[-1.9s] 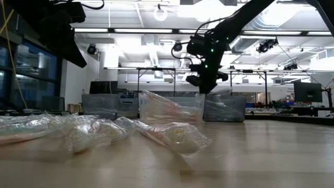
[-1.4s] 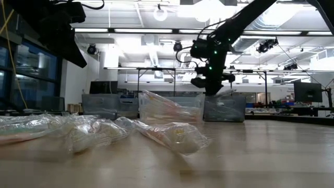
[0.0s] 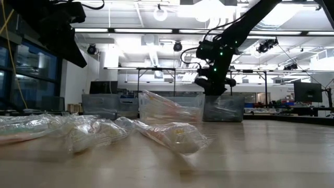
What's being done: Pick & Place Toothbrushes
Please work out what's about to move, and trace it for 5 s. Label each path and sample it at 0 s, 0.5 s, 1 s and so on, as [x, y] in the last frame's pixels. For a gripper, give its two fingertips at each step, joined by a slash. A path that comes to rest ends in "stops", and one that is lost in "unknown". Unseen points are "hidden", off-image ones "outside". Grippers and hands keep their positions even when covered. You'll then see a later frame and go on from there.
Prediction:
wrapped green toothbrush: [29, 119] [29, 119] [29, 119] [29, 119] [29, 119] [29, 119] [33, 111] [47, 90] [79, 67] [111, 45] [136, 27]
robot's left gripper: [86, 66]/[87, 65] [83, 68]/[85, 66] [41, 90]/[48, 88] [34, 104]/[42, 106] [42, 111]/[51, 111] [43, 121]/[52, 121] [44, 121]/[45, 121] [88, 79]/[88, 79] [134, 27]/[134, 26] outside outside
robot's right gripper: [207, 104]/[212, 103] [216, 81]/[224, 81] [221, 62]/[231, 63] [220, 49]/[229, 51] [219, 46]/[229, 48] [219, 46]/[229, 48] [220, 45]/[229, 47] [215, 58]/[224, 62] [192, 42]/[200, 52] [158, 24]/[164, 38] [131, 14]/[137, 28]

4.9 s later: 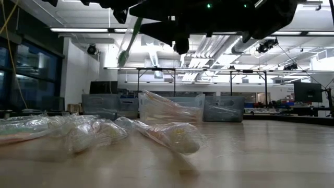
wrapped green toothbrush: [136, 27] [136, 29] [152, 37] [188, 52] [209, 63] [218, 88] [219, 100] [221, 104] [222, 106] stops
robot's left gripper: outside outside [150, 3]/outside [129, 10]/outside [127, 16]/[123, 7] [125, 19]/[121, 11] [125, 20]/[121, 11] [125, 20]/[121, 11] [125, 20]/[121, 11] [119, 28]/[115, 19] [75, 75]/[71, 70]
robot's right gripper: [131, 12]/[138, 27] [134, 19]/[135, 21] [137, 35]/[137, 35] [187, 53]/[187, 53] [204, 61]/[204, 61] [217, 89]/[217, 89] [218, 101]/[219, 101] [220, 102]/[221, 102] [224, 106]/[226, 106] [219, 86]/[226, 88] [216, 57]/[222, 60]

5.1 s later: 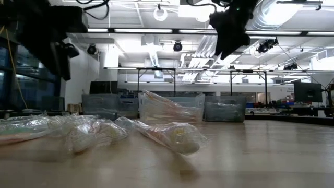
wrapped green toothbrush: [23, 125] [23, 125] [19, 123] [10, 90] [23, 78] [51, 92] [79, 107] [90, 113] [89, 113] [88, 113] [104, 89]
wrapped orange toothbrush: [34, 127] [34, 127] [31, 126] [27, 110] [41, 103] [69, 109] [96, 115] [107, 117] stops
wrapped pink toothbrush: [18, 136] [18, 136] [18, 138] [22, 141] [25, 143] [25, 144] [25, 144] [25, 144] [23, 146] [22, 149] [24, 147]
robot's left gripper: [69, 80]/[59, 75] [36, 115]/[4, 116] [19, 133]/outside outside [62, 64]/[60, 64] [112, 58]/[111, 59] [105, 59]/[104, 59] [101, 68]/[98, 68] [103, 105]/[79, 111] [92, 113]/[85, 114] [96, 91]/[96, 91]
robot's right gripper: [216, 56]/[222, 60] [216, 51]/[220, 55] [215, 50]/[219, 54] [215, 50]/[219, 54] [211, 41]/[214, 47] [187, 22]/[187, 30] [184, 25]/[185, 33] [189, 20]/[188, 32] [188, 19]/[187, 31] [188, 19]/[187, 31] [193, 29]/[193, 39]

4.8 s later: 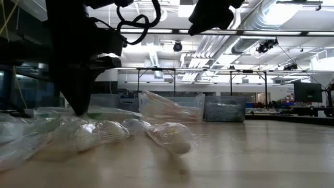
wrapped green toothbrush: [87, 113] [129, 54] [138, 48] [146, 41] [142, 44] [176, 53] [211, 62] [220, 76] [215, 91] [218, 100] [222, 103]
robot's left gripper: [84, 112]/[84, 112] [122, 57]/[122, 57] [134, 47]/[134, 47] [141, 41]/[141, 41] [141, 41]/[141, 41] [132, 47]/[128, 49] [115, 54]/[111, 56] [110, 55]/[107, 54] [110, 58]/[106, 57] [109, 58]/[106, 57] [104, 66]/[100, 65]
robot's right gripper: [191, 21]/[190, 33] [191, 35]/[194, 43] [180, 25]/[184, 35] [172, 10]/[174, 19] [175, 21]/[175, 21] [183, 42]/[184, 43] [224, 41]/[225, 41] [236, 60]/[236, 60] [227, 78]/[227, 78] [222, 94]/[226, 94] [219, 79]/[226, 82]

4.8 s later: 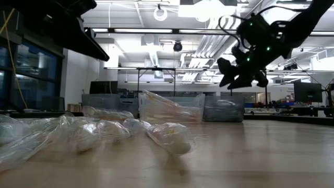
wrapped green toothbrush: [65, 122] [65, 122] [65, 122] [65, 122] [53, 122] [29, 104] [102, 65] [122, 57] stops
robot's left gripper: [109, 58]/[106, 57] [82, 87]/[83, 85] [69, 108]/[75, 107] [66, 126]/[73, 127] [50, 128]/[50, 128] [3, 105]/[2, 105] [112, 67]/[112, 67] [132, 55]/[132, 54] [131, 56]/[131, 56] [127, 59]/[127, 59] [127, 59]/[127, 59]
robot's right gripper: [220, 88]/[227, 90] [222, 76]/[229, 82] [222, 73]/[228, 79] [223, 74]/[228, 79] [223, 73]/[228, 78] [224, 75]/[229, 80] [220, 62]/[222, 68] [201, 37]/[199, 44] [159, 33]/[161, 39] [154, 37]/[156, 42] [154, 38]/[154, 39]

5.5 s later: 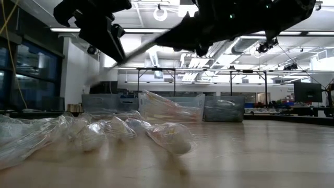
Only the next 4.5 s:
wrapped green toothbrush: [123, 61] [198, 65] [218, 84] [219, 94] [221, 103] stops
wrapped orange toothbrush: [111, 118] [111, 118] [111, 118] [111, 118] [111, 118] [111, 118] [111, 118] [111, 118] [114, 116] [127, 96]
robot's left gripper: [125, 62]/[122, 61] [113, 59]/[110, 58] [115, 64]/[112, 63] [114, 64]/[111, 63] [113, 64]/[110, 63] [102, 82]/[96, 83] [106, 97]/[96, 98] [108, 121]/[96, 125] [102, 121]/[101, 121] [118, 93]/[118, 93]
robot's right gripper: [156, 41]/[156, 41] [208, 48]/[209, 48] [231, 68]/[231, 68] [222, 83]/[223, 83] [223, 88]/[229, 89] [224, 72]/[233, 77] [223, 64]/[230, 70] [223, 63]/[230, 70] [224, 62]/[230, 68] [211, 53]/[212, 61]

